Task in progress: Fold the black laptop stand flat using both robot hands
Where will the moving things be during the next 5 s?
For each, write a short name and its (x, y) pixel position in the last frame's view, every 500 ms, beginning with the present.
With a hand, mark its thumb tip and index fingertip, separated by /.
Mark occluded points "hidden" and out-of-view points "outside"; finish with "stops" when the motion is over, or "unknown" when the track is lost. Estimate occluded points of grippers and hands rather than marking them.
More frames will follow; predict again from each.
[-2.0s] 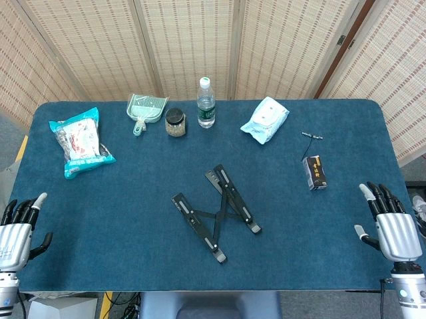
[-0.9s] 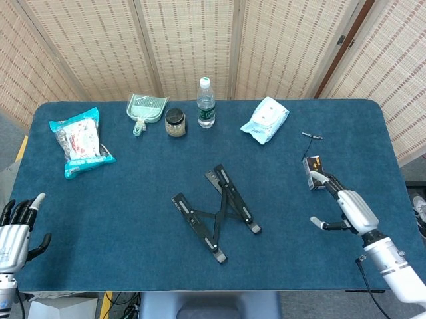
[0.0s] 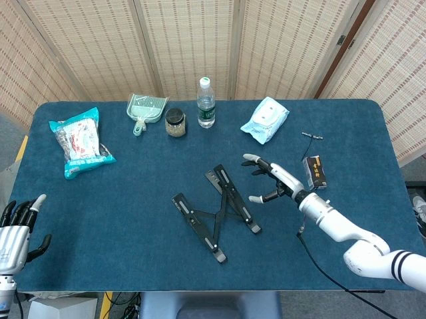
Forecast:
black laptop stand: (217, 213) (217, 213) (214, 214) (216, 219) (221, 222) stops
left robot hand: (49, 235)/(45, 196) (53, 235)/(49, 196) (54, 236)/(51, 197) (57, 237)/(54, 198) (61, 237)/(59, 198) (61, 238)/(60, 198) (60, 239)/(59, 199) (62, 239)/(62, 199) (67, 239)/(68, 200) (87, 243)/(97, 206) (121, 261)/(143, 230)
right robot hand: (250, 198)/(244, 156) (228, 194)/(222, 154) (220, 199)/(210, 161) (236, 215)/(221, 174) (255, 235)/(240, 190) (264, 243)/(247, 196) (259, 236)/(243, 190) (259, 238)/(243, 193) (262, 239)/(246, 195) (266, 230)/(252, 182) (274, 223)/(263, 173)

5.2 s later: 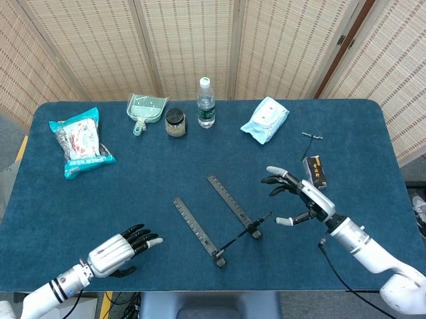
left robot hand: (134, 269)/(162, 240) (158, 274)/(188, 251) (174, 273)/(206, 253) (182, 273)/(213, 253) (186, 276)/(218, 257) (179, 269)/(210, 249) (149, 241)/(173, 211) (120, 228)/(138, 194) (109, 221)/(126, 186) stops
right robot hand: (277, 221)/(268, 169) (282, 221)/(274, 170) (288, 221)/(280, 169) (292, 220)/(285, 167) (294, 219)/(288, 167) (292, 220)/(286, 168) (280, 220)/(270, 170) (255, 215)/(242, 168) (237, 204)/(226, 159) (255, 216)/(229, 178) (273, 221)/(241, 194)

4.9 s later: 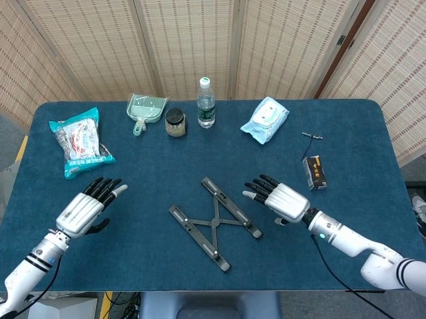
black laptop stand: (216, 224) (216, 224) (211, 224) (198, 225) (187, 226) stops
left robot hand: (109, 219)/(126, 186) (107, 220)/(124, 186) (107, 218)/(123, 185) (109, 215)/(124, 182) (118, 215)/(134, 182) (125, 219)/(141, 188) (130, 219)/(145, 188) (136, 219)/(150, 188) (142, 218)/(156, 188) (143, 218)/(157, 189) (145, 217)/(160, 188)
right robot hand: (276, 221)/(244, 193) (262, 221)/(229, 197) (247, 224)/(216, 200) (233, 226)/(203, 203) (222, 230)/(193, 207) (223, 230)/(193, 206) (222, 227)/(192, 201) (220, 228)/(192, 204) (217, 230)/(188, 207) (221, 228)/(193, 205) (217, 230)/(189, 206)

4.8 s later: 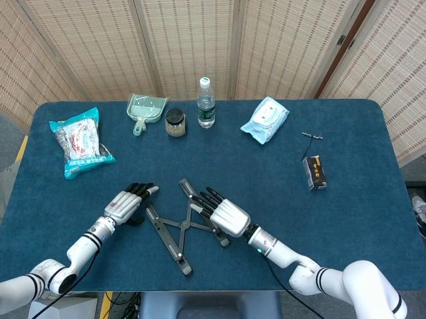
black laptop stand: (186, 226) (183, 225) (182, 223) (182, 221) (182, 219) (180, 219) (180, 219) (180, 219) (179, 219) (177, 219) (174, 220)
left robot hand: (144, 217)/(158, 188) (148, 217)/(163, 187) (152, 218)/(168, 188) (156, 219)/(174, 191) (162, 221)/(180, 193) (150, 215)/(168, 187) (113, 211)/(124, 176) (98, 211)/(106, 175) (95, 213)/(102, 177) (93, 215)/(98, 178) (90, 215)/(95, 178)
right robot hand: (219, 229)/(191, 205) (213, 231)/(186, 207) (210, 230)/(184, 207) (206, 229)/(180, 206) (204, 227)/(178, 205) (207, 228)/(179, 206) (206, 223)/(180, 212) (198, 225)/(174, 218) (191, 229)/(165, 224) (186, 232)/(159, 229) (184, 236)/(156, 234)

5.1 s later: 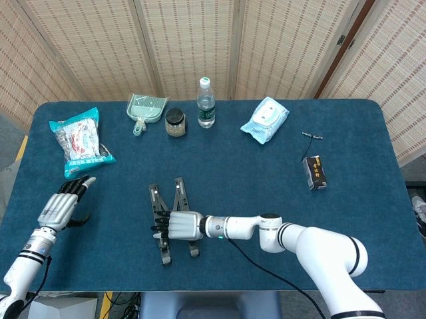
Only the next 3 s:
right robot hand: (183, 237)/(154, 235) (181, 237)/(151, 235) (180, 236)/(148, 235) (177, 235)/(147, 233) (177, 235)/(152, 233) (178, 231)/(146, 227) (228, 209)/(195, 190)

